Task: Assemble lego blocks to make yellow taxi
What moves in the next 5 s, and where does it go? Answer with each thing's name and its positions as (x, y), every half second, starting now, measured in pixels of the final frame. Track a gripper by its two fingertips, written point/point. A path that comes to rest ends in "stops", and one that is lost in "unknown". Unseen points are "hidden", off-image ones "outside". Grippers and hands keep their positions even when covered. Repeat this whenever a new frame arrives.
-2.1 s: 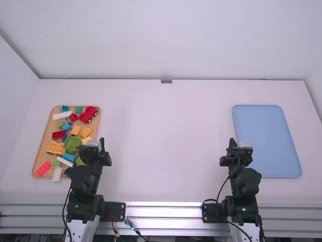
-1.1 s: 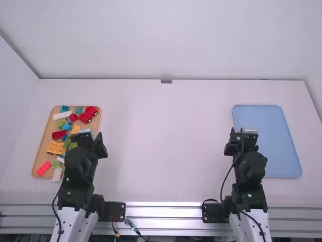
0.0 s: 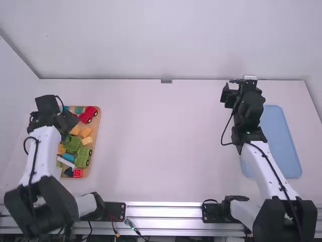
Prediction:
yellow lego car base with wheels: (56, 148) (56, 148) (56, 148) (56, 148) (56, 148) (56, 148) (56, 148) (57, 148) (83, 134) (115, 117) (148, 122)
robot's left gripper: (59, 135)/(74, 120) (48, 146)/(59, 128) (52, 152)/(61, 137) (56, 155)/(64, 140) (57, 155)/(64, 141) (57, 156)/(65, 142) (50, 153)/(59, 138) (55, 156)/(63, 142) (57, 154)/(62, 146) (62, 127)/(73, 120) (146, 124)/(152, 133)
robot's right gripper: (228, 84)/(250, 85) (225, 78)/(250, 79) (225, 78)/(250, 79) (225, 78)/(250, 79) (225, 78)/(250, 79) (225, 78)/(250, 78) (225, 78)/(250, 79) (225, 78)/(250, 79) (225, 78)/(250, 79) (224, 80)/(249, 81) (219, 80)/(243, 80)

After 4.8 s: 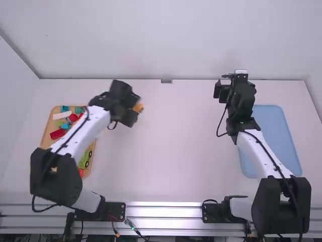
yellow lego car base with wheels: (134, 107) (170, 146) stops
robot's left gripper: (119, 114)/(129, 118) (162, 139)/(162, 150) (163, 137)/(163, 156) (139, 104)/(151, 119) (61, 116)/(82, 109) (65, 125)/(76, 126) (70, 125)/(79, 128) (73, 130)/(80, 133) (70, 129)/(80, 132) (72, 128)/(79, 131) (75, 129)/(79, 131)
robot's right gripper: (221, 80)/(245, 80) (219, 80)/(243, 80) (219, 80)/(243, 80) (219, 80)/(243, 79) (219, 80)/(243, 79) (217, 80)/(241, 78) (213, 79)/(238, 77) stops

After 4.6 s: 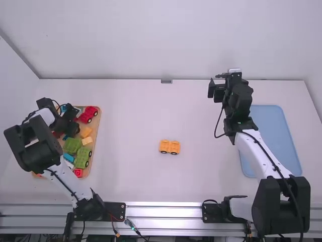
yellow lego brick: hidden hidden hidden (128, 92) (155, 91) (155, 90) (155, 90) (163, 90) (191, 120) (193, 140) (194, 149)
robot's left gripper: (72, 128)/(79, 131) (75, 129)/(79, 130) (78, 109)/(83, 110) (140, 94)/(143, 99) (156, 92)/(157, 96) (156, 91)/(157, 95) (156, 92)/(157, 97) (149, 89)/(158, 100) (133, 89)/(148, 93) (130, 88)/(146, 92) (126, 89)/(142, 93)
robot's right gripper: (212, 79)/(236, 77) (212, 79)/(236, 77) (195, 75)/(215, 68) (164, 85)/(168, 71) (162, 94)/(160, 81) (157, 95)/(155, 86) (155, 94)/(153, 89) (163, 81)/(165, 79) (188, 117)/(191, 114) (187, 139)/(189, 135) (189, 147)/(191, 143)

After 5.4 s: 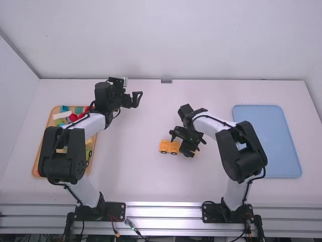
yellow lego brick: (194, 151) (192, 149) (192, 149) (192, 149) (192, 149) (192, 149) (192, 148) (186, 146) (179, 145) (177, 143) (176, 141)
robot's left gripper: (126, 89)/(142, 93) (138, 97)/(150, 108) (161, 120)/(160, 140) (164, 126)/(161, 145) (165, 126)/(162, 145) (164, 130)/(161, 149) (167, 132)/(164, 151) (169, 139)/(167, 157) (169, 142)/(168, 152) (169, 138)/(169, 148) (169, 138)/(169, 148)
robot's right gripper: (187, 155)/(194, 139) (183, 136)/(192, 118) (184, 147)/(191, 130) (188, 155)/(195, 139) (191, 155)/(196, 144) (191, 153)/(194, 145) (190, 150)/(192, 145) (185, 146)/(186, 140) (178, 147)/(179, 142) (177, 145)/(178, 139) (176, 143)/(176, 138)

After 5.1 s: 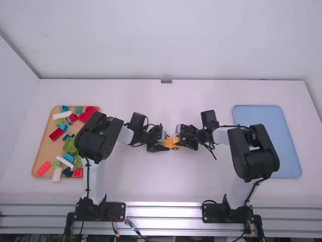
robot's left gripper: (169, 138)/(169, 148) (169, 138)/(169, 149) (169, 139)/(169, 149) (169, 139)/(169, 149) (169, 139)/(169, 149) (169, 139)/(169, 149) (170, 139)/(169, 149) (170, 139)/(169, 149) (170, 139)/(169, 149) (170, 136)/(169, 153) (158, 132)/(161, 149)
robot's right gripper: (176, 143)/(176, 137) (174, 144)/(174, 138) (174, 144)/(174, 138) (173, 146)/(174, 132) (173, 138)/(173, 138) (173, 140)/(173, 140) (175, 142)/(175, 142) (174, 142)/(174, 142) (177, 137)/(178, 134) (182, 140)/(185, 121) (181, 138)/(185, 119)

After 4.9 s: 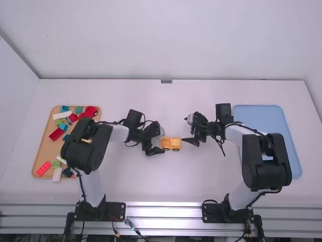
yellow lego brick: (88, 141) hidden (88, 141) (88, 141) (88, 141) (88, 141) hidden hidden hidden hidden (102, 124)
robot's left gripper: (163, 135)/(164, 152) (125, 119)/(140, 133) (80, 128)/(103, 123) (68, 145)/(88, 135) (71, 132)/(91, 133) (81, 130)/(88, 140) (85, 137)/(89, 146) (86, 137)/(90, 145) (88, 140)/(89, 143) (85, 128)/(88, 130) (108, 119)/(112, 119)
robot's right gripper: (182, 139)/(185, 120) (178, 130)/(184, 112) (183, 117)/(194, 101) (183, 114)/(194, 100) (184, 113)/(195, 99) (186, 106)/(198, 92) (190, 104)/(203, 92) (190, 104)/(203, 92) (190, 104)/(203, 92) (185, 105)/(197, 92) (185, 104)/(198, 89)

